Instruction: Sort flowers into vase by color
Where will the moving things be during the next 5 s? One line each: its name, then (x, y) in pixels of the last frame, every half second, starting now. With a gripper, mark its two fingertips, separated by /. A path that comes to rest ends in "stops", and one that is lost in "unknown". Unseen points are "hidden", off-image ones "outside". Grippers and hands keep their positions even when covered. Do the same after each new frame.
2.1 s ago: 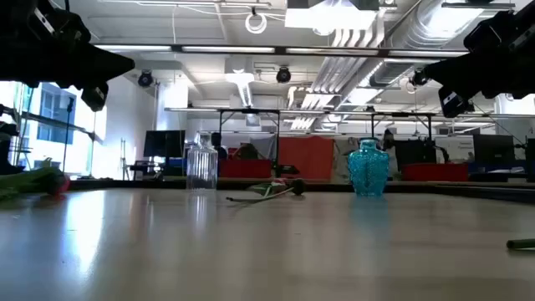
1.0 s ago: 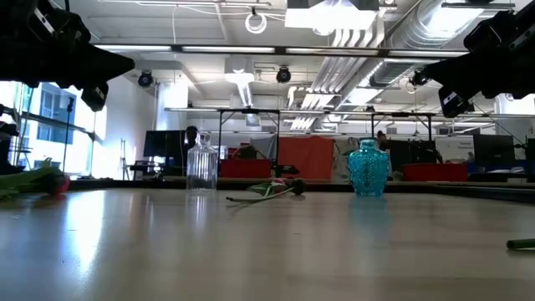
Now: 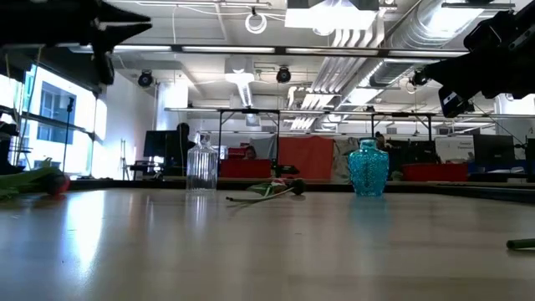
red tulip with green leaves: (267, 189) (267, 189) (267, 189) (267, 189) (268, 190) (272, 182) (267, 113) (237, 41) (212, 63) (215, 69) (206, 57)
black tulip with bare stem: (278, 193) (278, 193) (278, 193) (278, 193) (280, 193) (283, 194) (277, 196) (264, 197) stops
robot's left gripper: (156, 24)/(156, 21) (260, 109)/(270, 101) (274, 170)/(287, 168) (269, 180)/(282, 179) (266, 193)/(279, 192) (271, 195)/(277, 194) (279, 115)/(279, 115) (237, 33)/(237, 33) (214, 61)/(214, 61) (222, 66)/(222, 66) (209, 45)/(209, 45)

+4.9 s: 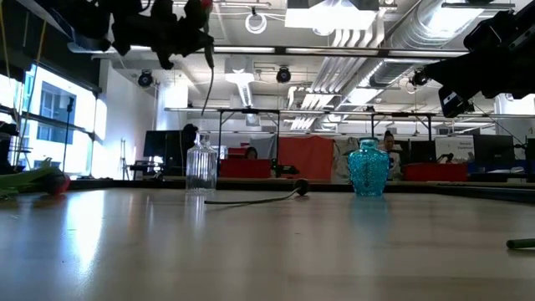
red tulip with green leaves: (208, 53) (199, 72) (199, 70) (207, 82) (215, 91) (227, 108) (224, 111) stops
robot's left gripper: (212, 41)/(212, 41) (203, 59)/(203, 59) (204, 61)/(204, 61) (211, 69)/(212, 68) (212, 86)/(217, 80) (182, 93)/(190, 84) (157, 90)/(164, 79) (109, 115)/(118, 105) outside outside outside

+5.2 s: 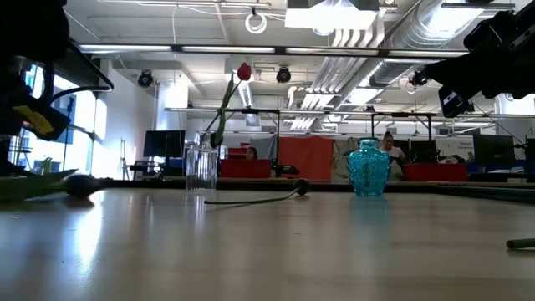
black tulip with green leaves: (29, 186) (56, 85) (120, 29) (182, 37) (218, 27) (254, 18) (270, 14) (273, 18) (283, 17) (291, 16) (292, 14)
robot's left gripper: outside (67, 58)/(67, 58) (136, 31)/(136, 31) (250, 30)/(250, 30) (260, 12)/(260, 12) outside (278, 8)/(278, 8) (279, 13)/(279, 13) (288, 9)/(288, 9) (297, 11)/(297, 11) (297, 1)/(297, 1)
robot's right gripper: (426, 72)/(426, 72) (426, 72)/(426, 73) (426, 73)/(426, 73) (426, 73)/(426, 73) (426, 73)/(426, 73) (427, 3)/(427, 3) outside outside/(294, 5) outside/(284, 8) outside outside

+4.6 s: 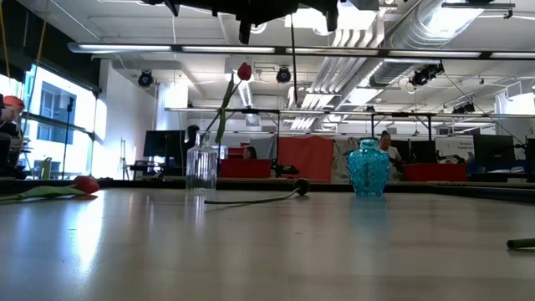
black tulip with green leaves: (292, 16) (292, 13) (303, 14) (326, 19) (370, 41) (368, 69) (367, 97) (367, 109) (361, 112) (355, 115) (353, 116)
robot's left gripper: (297, 10)/(297, 10) (297, 1)/(297, 1) (297, 2)/outside (266, 22)/(268, 12) (233, 37)/(237, 26) (232, 28)/(236, 15) (219, 7)/outside outside (207, 4)/outside (206, 5)/outside (203, 22)/(207, 9)
robot's right gripper: outside outside outside (324, 2)/(324, 2) (370, 33)/(370, 33) (361, 60)/(361, 60) (361, 77)/(363, 78) (371, 92)/(386, 101) (403, 85)/(419, 100) (395, 103)/(412, 131) (355, 128)/(380, 152)

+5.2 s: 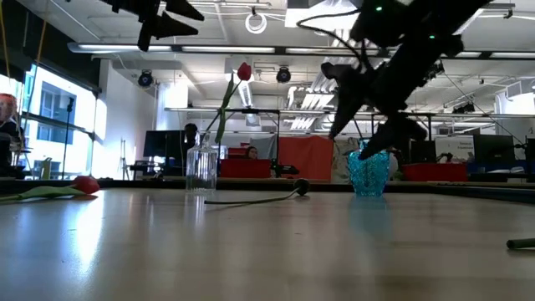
black tulip with bare stem: (265, 197) (265, 197) (265, 197) (288, 192) (315, 144) (341, 96) (367, 48) (372, 63) (369, 81) (367, 109) (373, 127)
robot's left gripper: (199, 33)/(204, 21) (182, 70)/(188, 61) (182, 71)/(188, 62) (182, 72)/(187, 63) (181, 73)/(186, 65) (189, 60)/(194, 52) (197, 39)/(201, 29) (200, 30)/(204, 19) stops
robot's right gripper: (329, 139)/(357, 159) (279, 175)/(315, 186) (283, 203)/(314, 202) (303, 212)/(305, 212) (317, 182)/(317, 182) (343, 98)/(343, 98) (367, 42)/(367, 42) (375, 63)/(375, 63) (365, 78)/(365, 78) (361, 94)/(365, 98) (373, 91)/(386, 103)

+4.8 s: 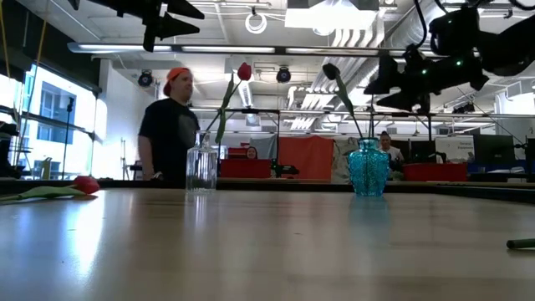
black tulip with green leaves: (525, 244) (525, 244) (525, 244) (525, 244) (525, 244) (525, 244) (525, 244) (526, 244) (517, 179) (500, 72) (414, 23)
robot's left gripper: (200, 30)/(205, 18) (200, 30)/(205, 18) (200, 30)/(205, 18) (198, 33)/(203, 23) (194, 37)/(199, 30) (195, 34)/(200, 27) (195, 34)/(200, 27) (203, 12)/(205, 1) (218, 3)/outside outside outside
robot's right gripper: (364, 93)/(377, 104) (371, 71)/(375, 93) (407, 55)/(411, 98) (499, 89)/outside outside outside outside outside outside outside (383, 20)/(383, 20)

